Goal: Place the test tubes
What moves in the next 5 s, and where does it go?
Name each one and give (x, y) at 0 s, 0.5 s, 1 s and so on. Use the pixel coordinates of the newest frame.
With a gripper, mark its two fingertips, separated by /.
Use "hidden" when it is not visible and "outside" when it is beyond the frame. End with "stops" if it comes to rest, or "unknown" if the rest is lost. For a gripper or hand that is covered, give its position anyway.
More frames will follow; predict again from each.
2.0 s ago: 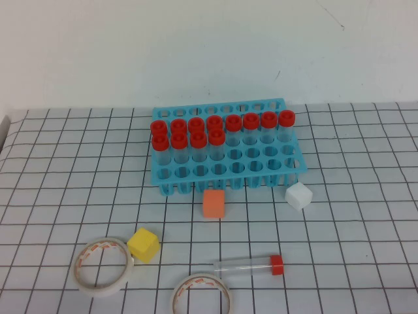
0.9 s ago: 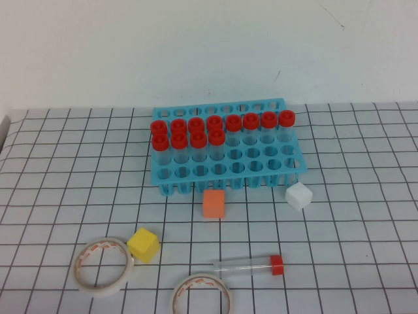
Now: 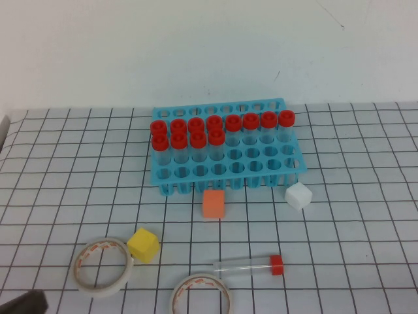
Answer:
clear test tube with red cap: (249, 266) (249, 266) (249, 266) (249, 266) (249, 266) (249, 266) (241, 259) (216, 229) (185, 186) (193, 157) (201, 135)
left gripper: (46, 298)/(13, 302) (83, 249)/(46, 233) (143, 256)/(138, 231) (182, 271)/(192, 241) (204, 281)/(212, 249) (225, 290)/(233, 256) (224, 282)/(229, 255) (209, 257)/(202, 237) (190, 224)/(167, 209) (209, 193)/(184, 180) (219, 172)/(194, 159)

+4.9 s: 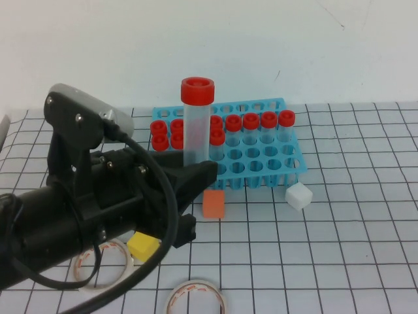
clear test tube with red cap: (197, 132) (217, 151) (227, 163) (220, 162) (221, 166) (221, 160) (243, 136) (255, 133) (256, 135) (260, 109) (265, 77)
left gripper: (216, 169)/(191, 156) (233, 186)/(208, 172) (241, 199)/(217, 185) (234, 195)/(210, 182) (236, 198)/(211, 185) (238, 201)/(209, 176) (147, 163)/(115, 141) outside outside outside outside
right gripper: outside (361, 152)/(372, 120) (252, 139)/(263, 115) (215, 142)/(228, 122) (211, 149)/(226, 130) (212, 144)/(226, 125) (234, 120)/(248, 103) (245, 118)/(259, 100) (246, 120)/(261, 102) (250, 96)/(267, 81) (255, 65)/(276, 54)

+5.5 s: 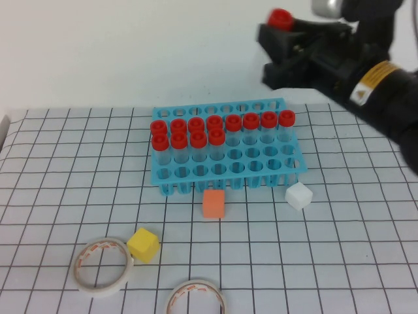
clear test tube with red cap: (270, 44) (248, 94) (237, 123) (237, 133) (239, 139) (241, 145) stops
right gripper: (261, 34)/(285, 27) (239, 86)/(259, 83) (227, 116)/(246, 114) (227, 125)/(246, 122) (229, 128)/(248, 125) (231, 131)/(250, 128) (231, 133)/(255, 129) (251, 113)/(264, 96) outside outside outside

